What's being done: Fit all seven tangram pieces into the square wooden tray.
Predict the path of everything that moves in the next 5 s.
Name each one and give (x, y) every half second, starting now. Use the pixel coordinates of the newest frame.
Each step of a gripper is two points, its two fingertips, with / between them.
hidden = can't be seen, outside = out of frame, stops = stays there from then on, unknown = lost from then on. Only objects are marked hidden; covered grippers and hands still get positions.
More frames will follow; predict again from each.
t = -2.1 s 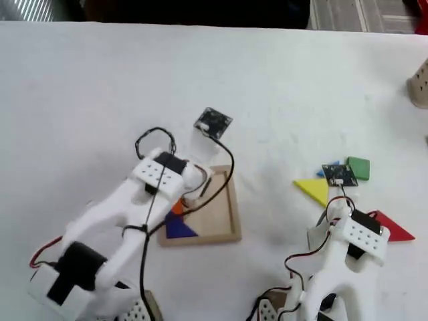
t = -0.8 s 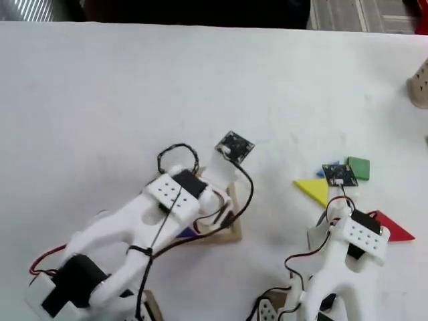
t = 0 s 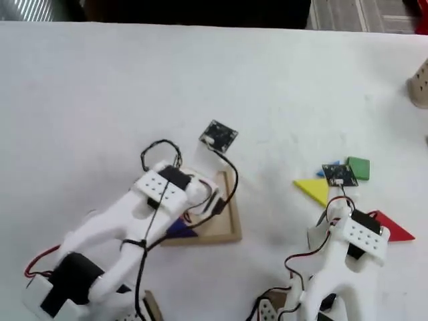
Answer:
left gripper: (189, 196)/(218, 211) (187, 197)/(211, 210) (188, 200)/(204, 210) (212, 206)/(224, 216) (244, 206)/(261, 221) (241, 205)/(269, 228) (199, 203)/(237, 220) (131, 202)/(179, 202) (90, 202)/(139, 192) (91, 205)/(128, 198) (93, 208)/(115, 206)
right gripper: (341, 231)/(330, 231) (341, 231)/(330, 231) (341, 231)/(330, 231) (342, 231)/(330, 231) (344, 232)/(332, 232) (344, 232)/(332, 232) (344, 232)/(332, 232) (344, 232)/(332, 232) (353, 224)/(342, 224) (367, 207)/(355, 207) (365, 196)/(354, 196)

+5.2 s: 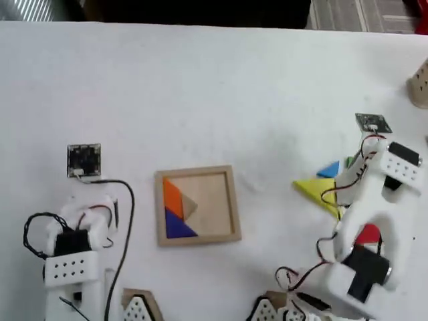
small blue triangle: (330, 171) (330, 171) (330, 171) (330, 171) (330, 171) (331, 171) (333, 170) (330, 169) (280, 191) (231, 214) (219, 220)
right gripper: (364, 191)/(353, 191) (366, 186)/(353, 185) (365, 181)/(351, 177) (353, 178)/(339, 167) (342, 177)/(325, 165) (340, 176)/(322, 163) (343, 175)/(329, 163) (339, 173)/(326, 164) (288, 191)/(276, 190) (236, 209)/(225, 216) (225, 214)/(212, 223)

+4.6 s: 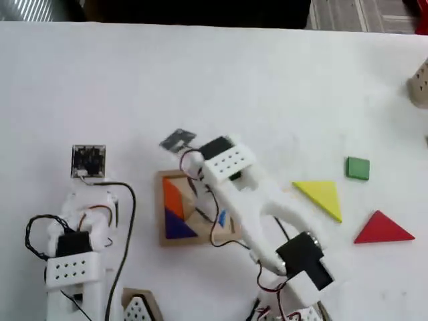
left gripper: (96, 209)/(110, 209) (96, 209)/(110, 209) (96, 209)/(110, 209) (96, 209)/(110, 209) (108, 205)/(123, 207) (170, 220)/(181, 228) (210, 238)/(218, 248) (209, 236)/(216, 246) (202, 231)/(210, 239) (210, 237)/(217, 246) (213, 223)/(220, 231)
right gripper: (226, 213)/(215, 221) (225, 215)/(212, 224) (237, 213)/(222, 222) (306, 204)/(292, 208) (355, 232)/(341, 231) (363, 250)/(351, 246) stops

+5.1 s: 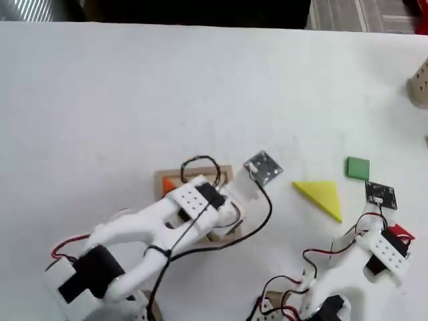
left gripper: (211, 217)/(219, 225) (213, 205)/(221, 213) (214, 212)/(222, 220) (215, 219)/(223, 227) (210, 217)/(218, 225) (206, 216)/(213, 224) (201, 215)/(209, 223) (193, 201)/(202, 208) (186, 186)/(196, 193) (179, 180)/(189, 186) (175, 186)/(185, 191)

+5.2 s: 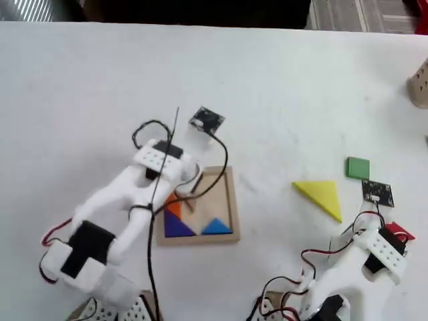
left gripper: (175, 188)/(185, 193) (183, 189)/(192, 195) (193, 201)/(202, 207) (190, 206)/(199, 213) (193, 213)/(201, 219) (202, 223)/(209, 231) (198, 223)/(205, 230) (182, 211)/(191, 218) (176, 207)/(185, 213) (170, 202)/(181, 209) (187, 211)/(197, 219)

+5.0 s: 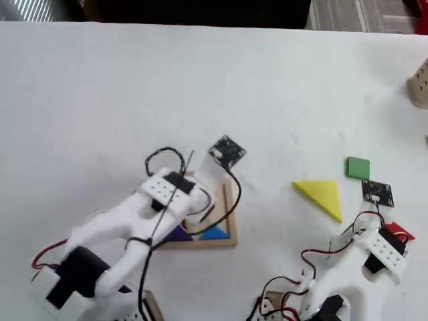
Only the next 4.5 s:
left gripper: (187, 211)/(197, 219) (181, 204)/(191, 211) (174, 197)/(185, 204) (132, 193)/(146, 197) (79, 197)/(94, 194) (79, 196)/(93, 192) stops
right gripper: (358, 249)/(346, 246) (358, 249)/(346, 246) (358, 249)/(346, 246) (356, 248)/(344, 245) (356, 248)/(344, 245) (358, 249)/(346, 246) (362, 228)/(350, 226) (368, 200)/(354, 198) (372, 178)/(358, 175) (374, 165)/(360, 161)

